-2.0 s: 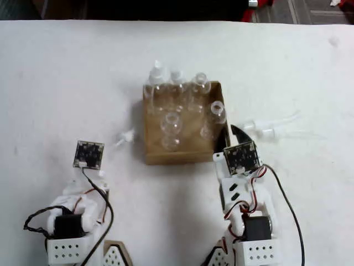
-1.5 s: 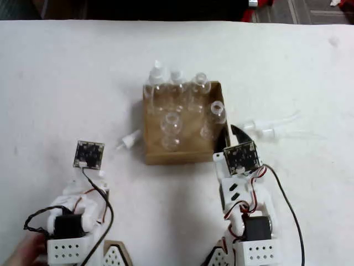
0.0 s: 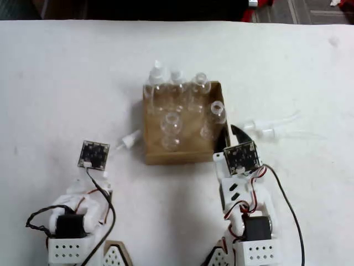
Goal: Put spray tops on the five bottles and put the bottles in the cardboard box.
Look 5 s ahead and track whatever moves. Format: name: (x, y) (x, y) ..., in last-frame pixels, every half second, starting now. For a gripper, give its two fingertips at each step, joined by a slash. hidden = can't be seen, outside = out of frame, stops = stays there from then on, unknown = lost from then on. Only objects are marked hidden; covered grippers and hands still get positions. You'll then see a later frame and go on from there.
left gripper: (93, 176)/(98, 177) (93, 176)/(98, 177) (93, 176)/(98, 177) (93, 176)/(98, 177) (93, 176)/(98, 177) (93, 176)/(98, 177) (93, 176)/(98, 177) (88, 170)/(92, 172) (59, 142)/(64, 142) (60, 127)/(65, 129) (112, 115)/(118, 120)

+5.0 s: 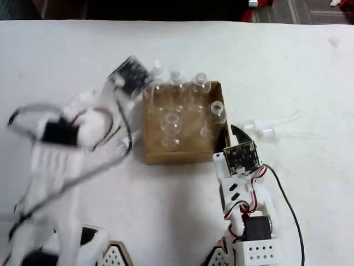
white pump top with tube: (128, 141) (128, 141) (128, 141) hidden hidden hidden hidden hidden hidden hidden (133, 108)
left gripper: (112, 115)/(118, 120) (115, 122)/(125, 134) (115, 132)/(127, 146) (118, 135)/(129, 149) (120, 138)/(131, 153) (122, 138)/(132, 152) (120, 134)/(129, 145) (118, 130)/(126, 139) (118, 124)/(127, 131) (121, 113)/(135, 123) (124, 103)/(143, 115)
right gripper: (226, 126)/(231, 125) (226, 126)/(231, 125) (226, 126)/(231, 125) (226, 126)/(231, 125) (226, 126)/(231, 125) (226, 126)/(231, 125) (226, 126)/(231, 125) (226, 126)/(231, 125) (230, 126)/(235, 125) (240, 127)/(246, 126) (249, 127)/(256, 127)

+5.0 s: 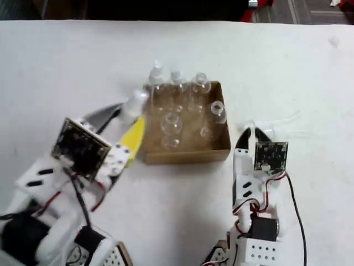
white pump top with tube: (133, 108) (149, 94) (164, 80) (179, 66) (181, 69) (184, 72) (184, 77) (179, 91) (174, 104) (171, 113) (171, 113)
left gripper: (124, 103)/(143, 115) (141, 88)/(159, 99) (157, 74)/(174, 83) (173, 59)/(190, 66) (175, 63)/(192, 70) (177, 67)/(194, 74) (179, 71)/(195, 79) (176, 80)/(194, 87) (174, 88)/(192, 95) (162, 95)/(181, 101) (136, 99)/(156, 104)

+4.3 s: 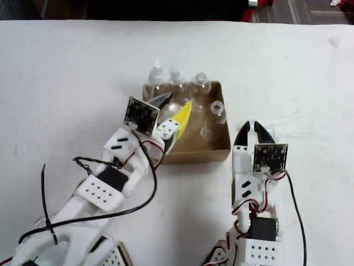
left gripper: (173, 93)/(191, 100) (146, 97)/(166, 103) (120, 102)/(141, 105) (101, 109)/(122, 110) (105, 113)/(125, 116) (109, 111)/(128, 115) (114, 114)/(131, 116) (111, 114)/(125, 116) (110, 114)/(119, 115) (110, 113)/(114, 115) (113, 113)/(117, 114)
right gripper: (248, 121)/(256, 121) (248, 121)/(256, 121) (248, 121)/(256, 121) (248, 121)/(256, 121) (248, 121)/(256, 121) (251, 120)/(258, 120) (256, 116)/(264, 116) (262, 110)/(272, 109) (262, 117)/(271, 112) (258, 129)/(267, 120) (256, 133)/(264, 123)

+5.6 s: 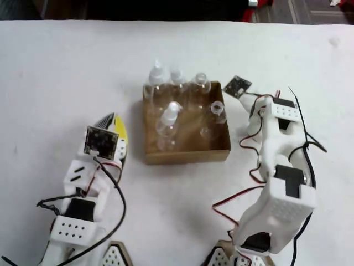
white spray top with tube: (257, 124) (257, 124) hidden hidden hidden hidden hidden hidden hidden (263, 77) (261, 41)
right gripper: (252, 131)/(259, 120) (257, 126)/(262, 118) (288, 118)/(294, 111) (324, 138)/(330, 134) (307, 141)/(313, 136) (295, 143)/(300, 137) (295, 143)/(300, 137) (294, 135)/(300, 128) (281, 109)/(289, 104) (259, 73)/(272, 69) (254, 27)/(269, 30)

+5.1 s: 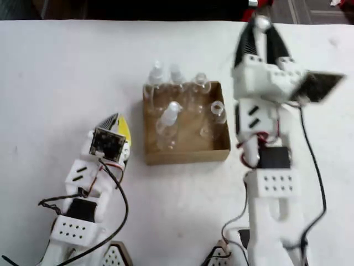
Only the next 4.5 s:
white spray top with tube: (261, 32) (240, 24) (232, 25) (230, 31) (223, 37) (216, 52) (202, 63) (202, 67) (201, 71) (201, 74)
right gripper: (254, 17)/(269, 22) (233, 10)/(248, 14) (225, 12)/(240, 15) (224, 18)/(238, 21) (216, 25)/(229, 28) (209, 41)/(221, 43) (201, 55)/(215, 55) (229, 64)/(247, 65) (257, 73)/(280, 75) (279, 80)/(306, 83)

